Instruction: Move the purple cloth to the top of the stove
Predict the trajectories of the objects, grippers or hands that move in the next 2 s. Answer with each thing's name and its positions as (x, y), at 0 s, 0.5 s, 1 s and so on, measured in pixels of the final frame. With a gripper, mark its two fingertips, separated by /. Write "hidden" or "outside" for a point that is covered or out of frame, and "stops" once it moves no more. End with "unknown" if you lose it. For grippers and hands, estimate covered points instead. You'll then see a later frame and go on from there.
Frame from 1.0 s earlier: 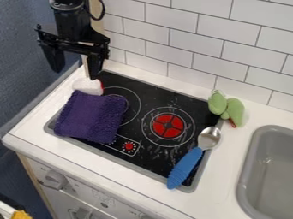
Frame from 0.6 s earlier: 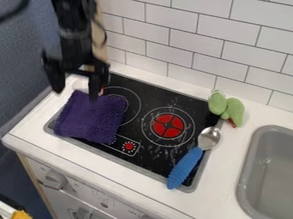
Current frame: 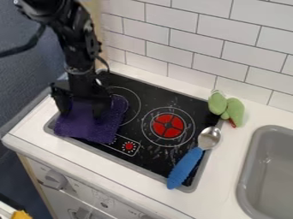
purple cloth: (91, 117) (93, 116) (125, 114) (141, 109) (157, 105)
black robot gripper: (65, 113)/(97, 119) (71, 117)/(102, 122) (104, 113)/(134, 120) (126, 107)/(157, 114) (148, 102)/(180, 109)

